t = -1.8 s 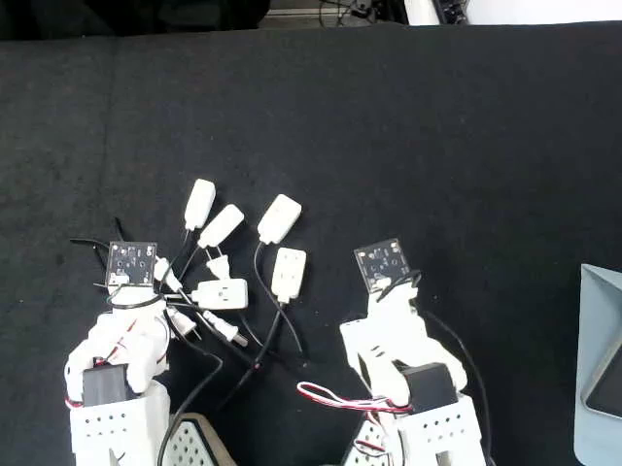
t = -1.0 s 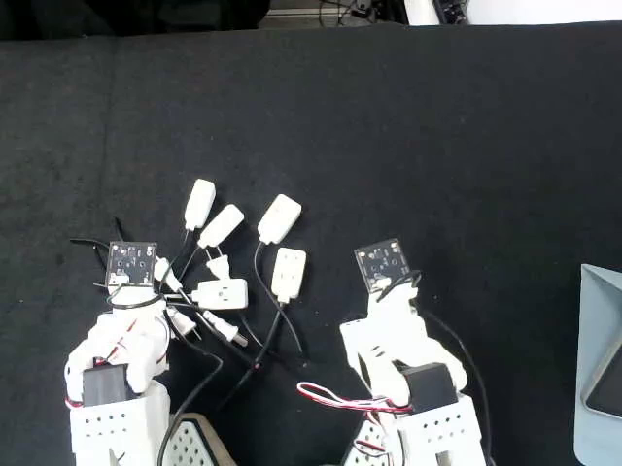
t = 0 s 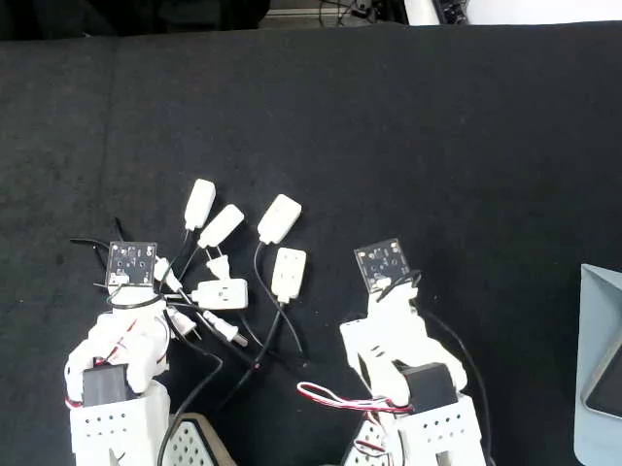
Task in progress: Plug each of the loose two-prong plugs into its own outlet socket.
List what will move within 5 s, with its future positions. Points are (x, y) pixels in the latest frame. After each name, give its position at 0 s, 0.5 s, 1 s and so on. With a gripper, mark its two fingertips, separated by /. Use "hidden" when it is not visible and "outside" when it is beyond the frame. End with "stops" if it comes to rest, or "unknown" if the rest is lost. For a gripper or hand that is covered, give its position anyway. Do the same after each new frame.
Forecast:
left gripper: (139, 313)/(147, 313) (121, 319)/(129, 318) (103, 326)/(110, 323) (95, 328)/(103, 325) stops
right gripper: (367, 311)/(377, 308) (337, 299)/(349, 293) (307, 287)/(320, 278) (251, 298)/(268, 281) (207, 317)/(228, 293) (209, 326)/(229, 302) (210, 335)/(230, 312) (207, 333)/(228, 311) (206, 331)/(224, 311) (205, 334)/(221, 316) (205, 336)/(216, 321)

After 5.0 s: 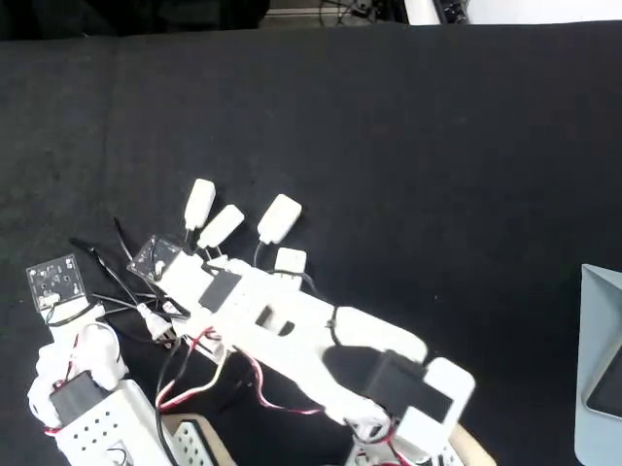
white two-prong plug with black cord: hidden hidden hidden (277, 253) (263, 265) (249, 277) (245, 279) (305, 225) (361, 193) (395, 180) (403, 180)
left gripper: (91, 330)/(99, 327) (91, 330)/(99, 327) (86, 322)/(97, 320) (113, 262)/(143, 259) (155, 233)/(189, 234) (197, 218)/(233, 225) (224, 229)/(261, 241) (178, 241)/(231, 253) (195, 248)/(246, 264) (238, 251)/(283, 264) (269, 250)/(311, 264)
right gripper: (205, 336)/(216, 321) (206, 333)/(214, 323) (210, 298)/(218, 288) (261, 266)/(271, 256) (255, 272)/(269, 261) (240, 285)/(257, 272) (242, 286)/(259, 273) (294, 230)/(311, 228) (346, 195)/(364, 198) (379, 178)/(398, 186) (388, 176)/(406, 185)

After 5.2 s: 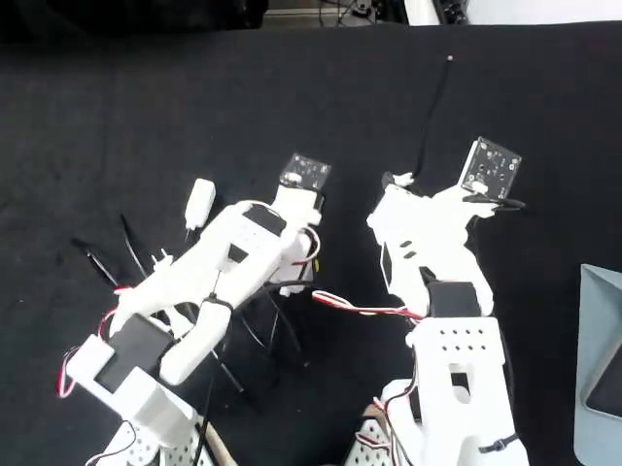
white two-prong plug with black cord: (403, 180) (403, 180) (416, 180) (422, 180) (422, 180) (422, 180) (422, 180) (422, 180) (421, 180) (412, 181) (369, 193)
white outlet socket with black cord: (294, 269) (298, 269) (288, 265) (281, 263) (277, 264) (273, 265) (271, 268) (273, 275) (278, 278) (283, 277) (283, 274)
left gripper: (274, 249)/(316, 266) (279, 235)/(321, 246) (270, 244)/(309, 256) (266, 239)/(302, 250) (264, 236)/(299, 245) (260, 242)/(296, 250) (260, 248)/(296, 256) (266, 252)/(300, 264) (275, 251)/(308, 272) (268, 241)/(299, 268) (186, 216)/(225, 225)
right gripper: (388, 176)/(406, 185) (388, 176)/(406, 185) (401, 176)/(419, 185) (406, 176)/(425, 185) (406, 176)/(425, 185) (406, 176)/(425, 185) (406, 176)/(425, 185) (406, 176)/(425, 185) (406, 176)/(424, 185) (397, 178)/(416, 186) (354, 194)/(374, 196)

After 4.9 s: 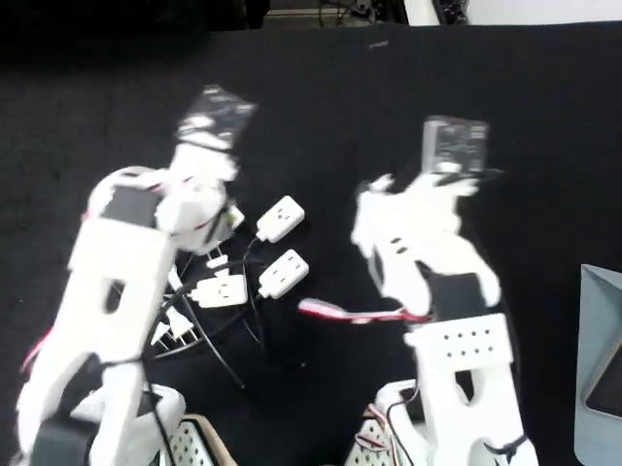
white two-prong plug with black cord: (382, 183) (319, 231) (292, 253) (290, 254) (290, 252) (293, 249) (298, 249) (305, 251) (306, 251) (306, 248) (306, 244)
left gripper: (197, 208)/(236, 218) (142, 249)/(179, 252) (121, 265)/(155, 266) (122, 266)/(157, 267) (122, 267)/(157, 268) (122, 267)/(157, 268) (122, 267)/(157, 268) (122, 266)/(157, 267) (126, 268)/(168, 269) (134, 270)/(182, 273) (144, 271)/(196, 277)
right gripper: (365, 184)/(386, 187) (306, 234)/(325, 230) (281, 257)/(299, 250) (279, 257)/(297, 250) (278, 256)/(297, 249) (281, 254)/(299, 246) (287, 254)/(305, 246) (294, 256)/(312, 248) (295, 256)/(313, 248) (294, 252)/(313, 245) (293, 247)/(314, 243)

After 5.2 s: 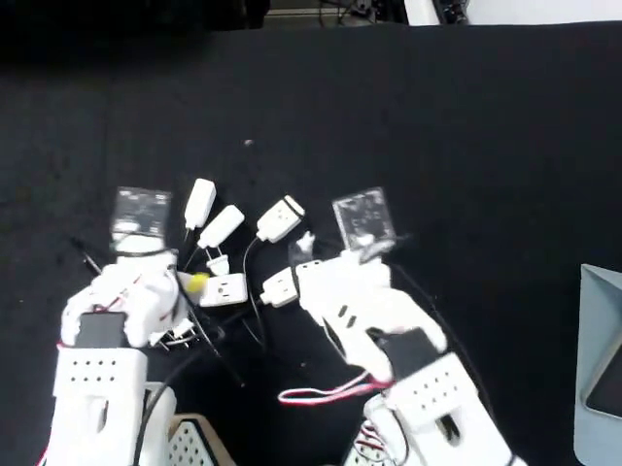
white two-prong plug with black cord: (306, 243) (350, 213) (380, 204) (385, 203) (350, 222) (295, 251) (287, 250) (280, 249) (277, 247) (282, 244) (287, 241)
white outlet socket with black cord: (290, 283) (288, 285) (288, 285) (281, 268) (277, 264) stops
left gripper: (148, 272)/(202, 279) (208, 268)/(257, 292) (245, 267)/(288, 301) (238, 247)/(282, 279) (212, 224)/(263, 247) (174, 210)/(233, 217) (152, 229)/(211, 232) (131, 248)/(189, 247) (118, 260)/(176, 256) stops
right gripper: (293, 246)/(314, 242) (335, 212)/(358, 214) (366, 199)/(388, 206) (371, 198)/(394, 206) (337, 222)/(358, 223) (283, 257)/(302, 249) (275, 255)/(295, 246) (268, 253)/(287, 244) (265, 252)/(285, 242) (271, 249)/(290, 240) (275, 248)/(294, 238)

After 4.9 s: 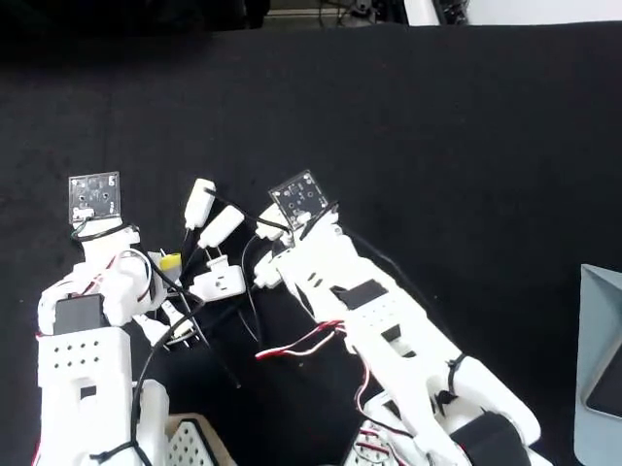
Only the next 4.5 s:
white outlet socket with black cord: (276, 264) (278, 266) (279, 268) (279, 270) (300, 259) (360, 207) (395, 138) (375, 106) hidden hidden
white outlet socket with black cord: (280, 217) (280, 217) (280, 217) (280, 217) (280, 217) (283, 208) (287, 196) stops
white two-prong plug with black cord: (179, 322) (179, 322) (179, 322) (179, 322) (182, 318) (188, 311) stops
left gripper: (119, 262)/(177, 258) (119, 262)/(177, 258) (119, 262)/(177, 258) (119, 262)/(177, 258) (119, 263)/(177, 259) (120, 263)/(178, 260) (120, 263)/(178, 260) (117, 264)/(175, 260) (101, 266)/(159, 258) (92, 267)/(150, 256)
right gripper: (275, 248)/(294, 238) (277, 250)/(295, 240) (281, 253)/(299, 243) (285, 256)/(303, 246) (305, 248)/(323, 238) (367, 198)/(384, 192) (406, 129)/(424, 127) (383, 98)/(403, 96) (357, 104)/(385, 97) (342, 108)/(374, 98)

